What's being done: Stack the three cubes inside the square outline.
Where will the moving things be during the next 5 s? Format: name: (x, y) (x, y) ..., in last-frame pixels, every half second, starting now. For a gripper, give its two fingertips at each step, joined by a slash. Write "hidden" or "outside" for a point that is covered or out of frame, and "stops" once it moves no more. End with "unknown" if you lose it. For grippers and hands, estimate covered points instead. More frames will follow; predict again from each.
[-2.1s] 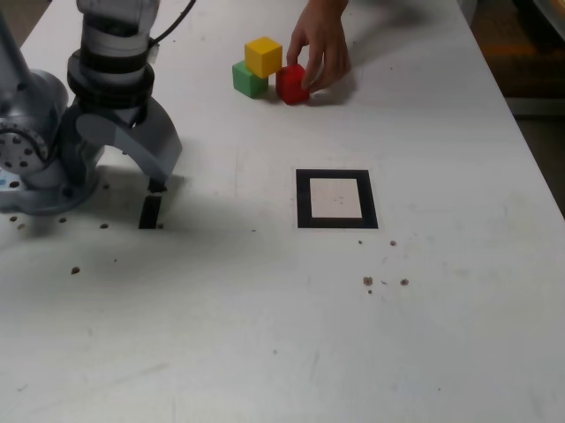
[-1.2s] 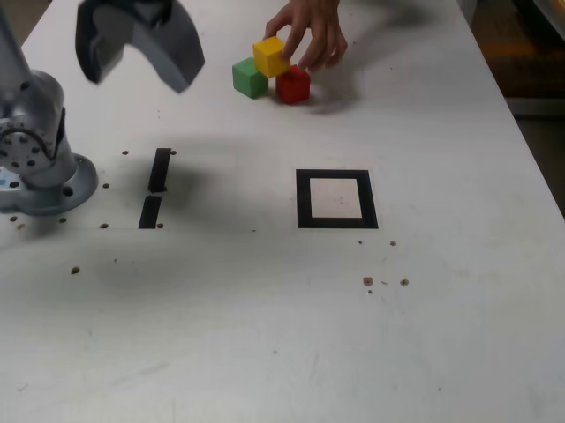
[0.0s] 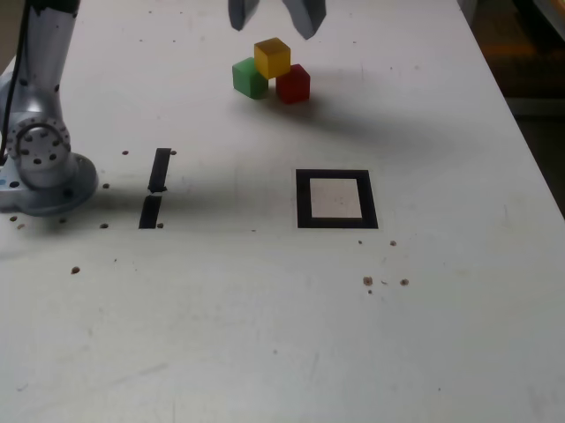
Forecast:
yellow cube: (272, 58) (272, 58) (271, 58) (273, 53) (300, 45) (332, 96) (340, 116) (342, 127) stops
gripper: (305, 58)/(247, 24) (288, 72)/(235, 40) (293, 77)/(249, 54) (276, 69)/(254, 59) (314, 58)/(290, 49) (340, 117)/(317, 110) (346, 123)/(317, 116) (372, 137)/(311, 122) (338, 55)/(269, 53) (328, 77)/(272, 78) (321, 93)/(274, 93)

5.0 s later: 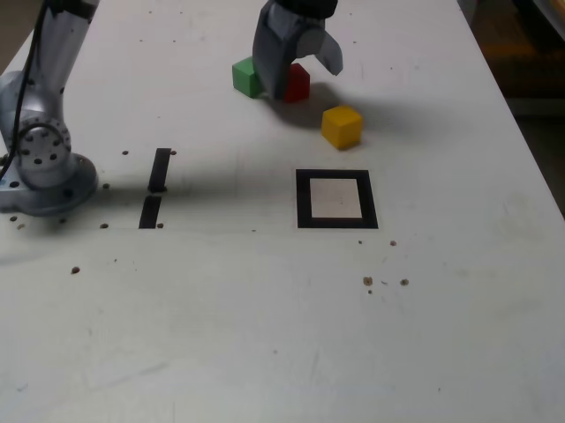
red cube: (292, 84) (293, 78) (301, 64) (334, 121) (342, 179) (331, 185) stops
gripper: (321, 93)/(274, 93) (307, 100)/(286, 101) (303, 62)/(289, 63) (333, 141)/(314, 140) (345, 205)/(327, 202) (343, 210)/(315, 206) (375, 159)/(299, 152) (373, 98)/(308, 96) (360, 117)/(310, 118) (362, 136)/(325, 138) (341, 138)/(327, 139)

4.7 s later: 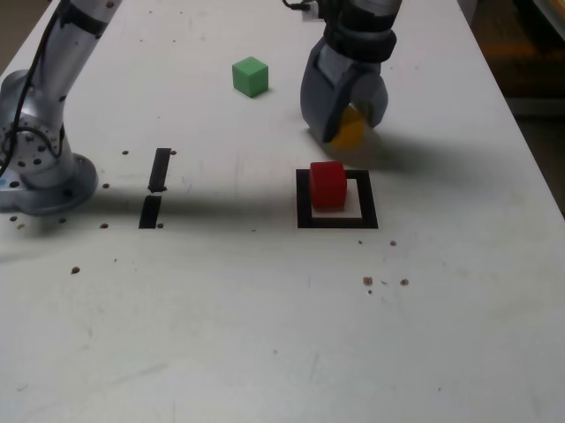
yellow cube: (344, 127) (339, 111) (332, 110) (321, 157) (324, 155) (325, 157) stops
gripper: (342, 135)/(325, 137) (337, 127)/(324, 129) (334, 124)/(315, 120) (319, 163)/(301, 160) (319, 160)/(301, 158) (337, 169)/(306, 166) (374, 155)/(296, 146) (290, 72)/(216, 69) (272, 60)/(218, 67) (270, 80)/(228, 85) (264, 89)/(242, 93)

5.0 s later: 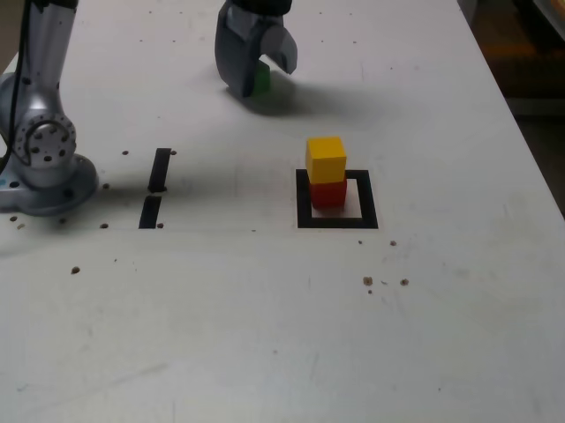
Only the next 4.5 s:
green cube: (252, 77) (260, 68) (289, 81) (313, 102) (316, 123) (321, 128) (323, 134) stops
gripper: (264, 89)/(242, 93) (256, 85)/(251, 87) (283, 51)/(275, 52) (304, 130)/(295, 130) (308, 141)/(297, 140) (317, 150)/(306, 149) (344, 157)/(304, 153) (378, 160)/(296, 150) (292, 73)/(201, 69) (211, 140)/(126, 130)

